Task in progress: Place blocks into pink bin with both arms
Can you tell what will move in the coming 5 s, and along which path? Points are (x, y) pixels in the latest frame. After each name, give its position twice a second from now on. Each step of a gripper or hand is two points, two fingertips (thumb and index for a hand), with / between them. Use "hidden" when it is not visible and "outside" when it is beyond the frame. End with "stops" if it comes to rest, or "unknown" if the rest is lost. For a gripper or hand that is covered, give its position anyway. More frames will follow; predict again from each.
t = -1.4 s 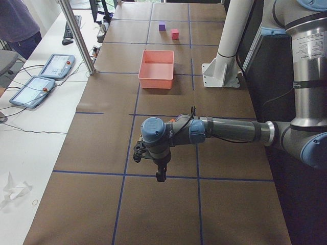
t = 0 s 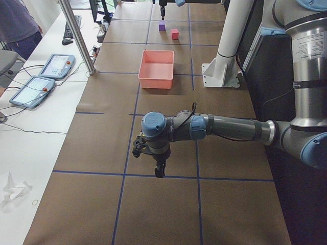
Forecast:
purple block: (162, 27) (161, 27) (160, 27) (159, 29) (159, 37) (159, 45) (162, 55) (165, 67) (167, 73) stops
robot's left gripper: (163, 175)/(166, 156) (163, 175)/(166, 157) (163, 175)/(167, 157) (163, 174)/(167, 156) (151, 163)/(157, 146) (139, 149)/(148, 134) (142, 142)/(150, 128) (145, 142)/(151, 128) (142, 146)/(146, 132) (144, 147)/(147, 134) (145, 149)/(148, 137)
robot's right gripper: (164, 20)/(163, 16) (166, 25)/(164, 21) (165, 29)/(164, 25) (160, 29)/(159, 26) (154, 33)/(154, 30) (159, 46)/(160, 43) (164, 57)/(166, 52) (159, 52)/(162, 46) (158, 47)/(160, 42) stops

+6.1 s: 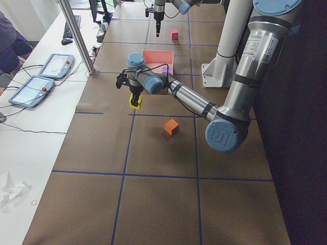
red block: (175, 34) (175, 34) (175, 34) (175, 34) (175, 34) (174, 34) (174, 34) (170, 35) (165, 37) (163, 45) (164, 59)
yellow block: (135, 102) (142, 77) (151, 74) (156, 73) (154, 75) stops
robot's left gripper: (136, 106)/(139, 100) (144, 81)/(145, 75) (155, 71)/(155, 66) (156, 70)/(156, 61) (156, 70)/(156, 61) (156, 72)/(156, 63) (156, 72)/(157, 63) (157, 78)/(160, 69) (155, 93)/(161, 84) (158, 111)/(165, 101) (163, 120)/(171, 110)
robot's right gripper: (159, 37)/(159, 31) (164, 27)/(162, 21) (169, 25)/(166, 19) (170, 27)/(168, 23) (172, 32)/(171, 27) (177, 36)/(176, 31) (178, 37)/(177, 33) (175, 37)/(173, 33) (167, 40)/(167, 36) (164, 48)/(165, 44) (164, 54)/(167, 47)

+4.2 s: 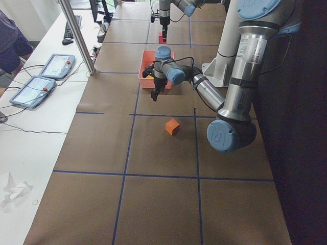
red block: (162, 38) (163, 52) (164, 66) stops
orange block: (172, 127) (172, 127) (172, 127) (172, 127) (173, 127) (172, 128) (171, 129) (170, 123) (168, 113) (163, 93) (159, 72)
robot's left gripper: (155, 101)/(162, 92) (161, 117)/(169, 107) (163, 122)/(172, 112) (164, 125)/(173, 116) (165, 130)/(174, 121) (166, 131)/(175, 122) (168, 132)/(176, 123) (171, 129)/(177, 122) (164, 118)/(169, 111) (155, 92)/(158, 85) (155, 70)/(157, 64)
robot's right gripper: (166, 42)/(166, 38) (164, 52)/(166, 48) (164, 54)/(167, 47) (164, 53)/(167, 47) (165, 53)/(168, 46) (165, 53)/(168, 46) (165, 53)/(168, 46) (165, 52)/(168, 46) (164, 47)/(166, 41) (163, 35)/(162, 29) (161, 21)/(159, 15)

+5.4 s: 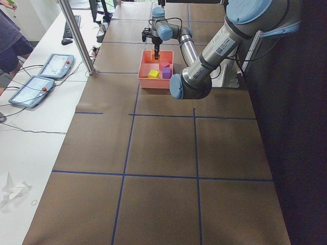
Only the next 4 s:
orange block: (155, 55) (153, 57) (151, 59) (150, 62) stops
human hand on the left: (13, 5)/(16, 8) (12, 4)/(14, 6) (10, 2)/(12, 4) (8, 1)/(11, 2) (10, 15)/(13, 18) (12, 31)/(15, 35) outside outside (7, 16)/(11, 20)
robot's left gripper: (157, 60)/(157, 55) (155, 63)/(157, 54) (143, 85)/(149, 76) (133, 121)/(142, 109) (148, 159)/(155, 143) (159, 170)/(163, 152) stops
robot's right gripper: (164, 10)/(161, 6) (168, 6)/(165, 1) (172, 3)/outside (173, 1)/outside (175, 0)/outside stops

